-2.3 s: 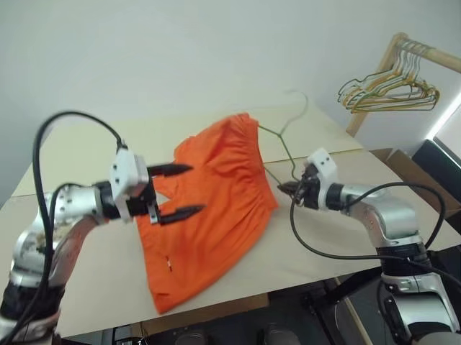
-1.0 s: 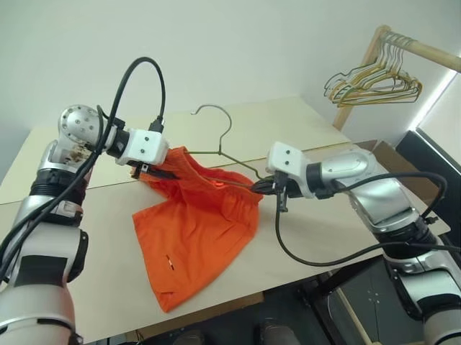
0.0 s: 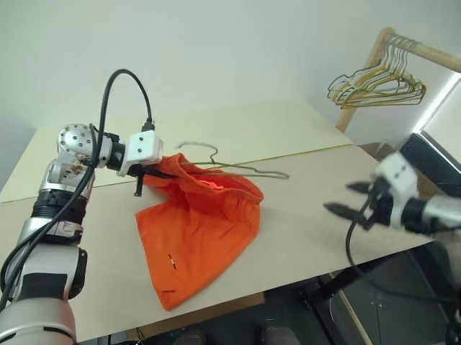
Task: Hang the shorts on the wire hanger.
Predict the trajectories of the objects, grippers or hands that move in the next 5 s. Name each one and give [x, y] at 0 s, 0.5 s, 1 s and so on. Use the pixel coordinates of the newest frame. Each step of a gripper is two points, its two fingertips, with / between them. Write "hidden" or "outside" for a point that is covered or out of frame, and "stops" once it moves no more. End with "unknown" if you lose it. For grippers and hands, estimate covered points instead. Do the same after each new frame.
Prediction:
orange shorts: [198, 226] [197, 228] [198, 231] [205, 235] [211, 238] [213, 239] [214, 239] [214, 241] stops
olive green wire hanger: [218, 166] [215, 166] [211, 167] [204, 183] [205, 183] [205, 184] [206, 186] [209, 188] [212, 190] [212, 193] [212, 200]
left gripper: [180, 177]/[177, 173] [178, 179]/[176, 176] [175, 182]/[173, 179] [168, 193]/[165, 190] [171, 194]/[169, 191] [173, 196]/[171, 193] [173, 199]/[171, 196] [173, 204]/[171, 201] [173, 208]/[171, 206] [172, 211]/[171, 208] [170, 212]/[168, 209]
right gripper: [323, 205]/[345, 186] [286, 215]/[299, 203] [261, 210]/[267, 205] [262, 210]/[264, 207] [269, 214]/[271, 211] [270, 217]/[272, 214] [272, 220]/[274, 217] stops

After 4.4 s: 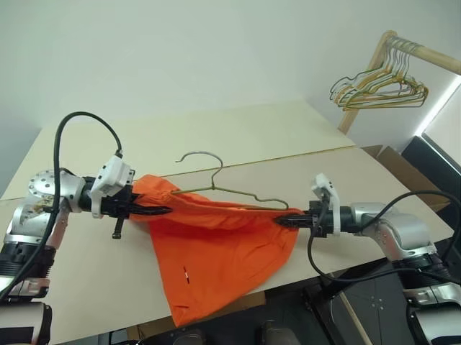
orange shorts: [215, 244] [215, 243] [215, 243] [206, 239] [211, 237] [215, 236] [215, 237] [245, 229] [296, 213] [345, 200] [385, 195]
olive green wire hanger: [212, 192] [212, 198] [212, 205] [204, 204] [209, 196] [213, 192] [215, 189] [263, 181] [341, 171] [411, 159] [449, 143]
left gripper: [173, 211]/[171, 208] [170, 212]/[169, 209] [168, 213]/[166, 210] [164, 215]/[162, 212] [171, 208]/[169, 205] [175, 204]/[173, 201] [175, 207]/[173, 203] [196, 190]/[188, 181] [229, 160]/[212, 143] [255, 136]/[231, 112] [252, 138]/[227, 113]
right gripper: [273, 221]/[275, 218] [273, 221]/[276, 218] [274, 222]/[276, 219] [282, 220]/[287, 205] [268, 215]/[273, 195] [254, 214]/[257, 202] [254, 215]/[256, 209] [286, 214]/[288, 209] [336, 212]/[339, 208] [383, 206]/[386, 202] [413, 183]/[415, 180]

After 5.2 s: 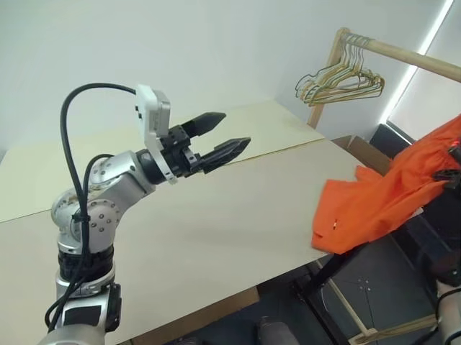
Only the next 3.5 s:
orange shorts: [397, 196] [406, 203] [414, 210] [420, 215] [422, 220] [427, 233] [433, 247] [436, 255]
left gripper: [251, 139]/[225, 114] [250, 150]/[228, 122] [249, 161]/[230, 130] [249, 166]/[231, 133] [244, 171]/[226, 138] [225, 187]/[204, 156] [206, 203]/[182, 174] [195, 213]/[169, 185]
right gripper: [432, 177]/[434, 173] outside outside outside outside outside outside [259, 198]/[272, 169]

